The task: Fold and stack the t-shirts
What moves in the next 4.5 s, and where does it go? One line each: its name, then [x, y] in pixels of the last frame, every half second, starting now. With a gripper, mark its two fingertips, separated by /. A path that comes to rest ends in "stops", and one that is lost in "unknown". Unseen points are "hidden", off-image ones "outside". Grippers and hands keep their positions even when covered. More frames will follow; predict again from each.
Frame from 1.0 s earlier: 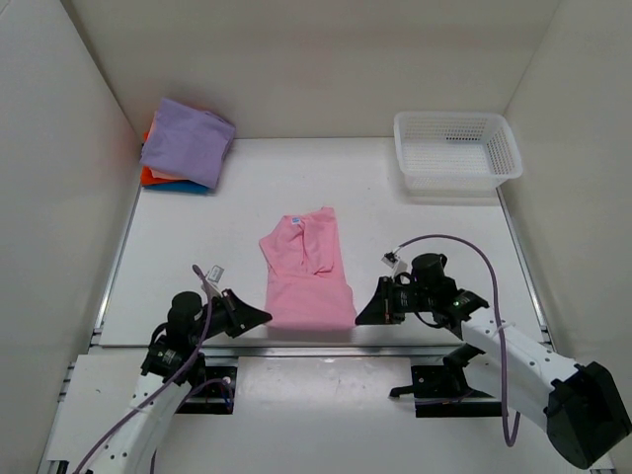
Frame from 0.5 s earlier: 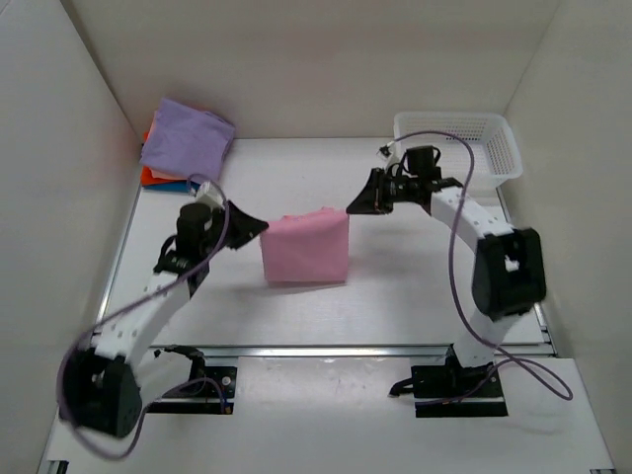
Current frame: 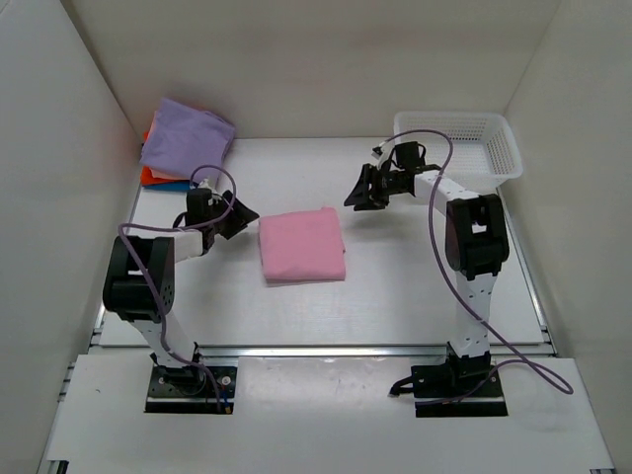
pink t-shirt: [302, 246] [304, 245] [302, 244] [240, 158] [213, 140] [196, 126] [181, 125] [185, 131] stops
robot's left gripper: [246, 224]/[257, 215] [265, 237]/[281, 230] [280, 231]/[280, 231] [236, 135]/[236, 135] [193, 122]/[193, 122] [170, 108]/[170, 108] [148, 110]/[148, 110] [150, 144]/[171, 134] [148, 133]/[173, 120] [240, 211]/[269, 213]
robot's right gripper: [345, 204]/[354, 208] [348, 219]/[356, 223] [357, 206]/[363, 209] [360, 206]/[365, 209] [357, 203]/[362, 206] [343, 212]/[347, 215] [337, 212]/[341, 216] [336, 212]/[341, 216] [334, 224]/[341, 227] [365, 244]/[374, 246]

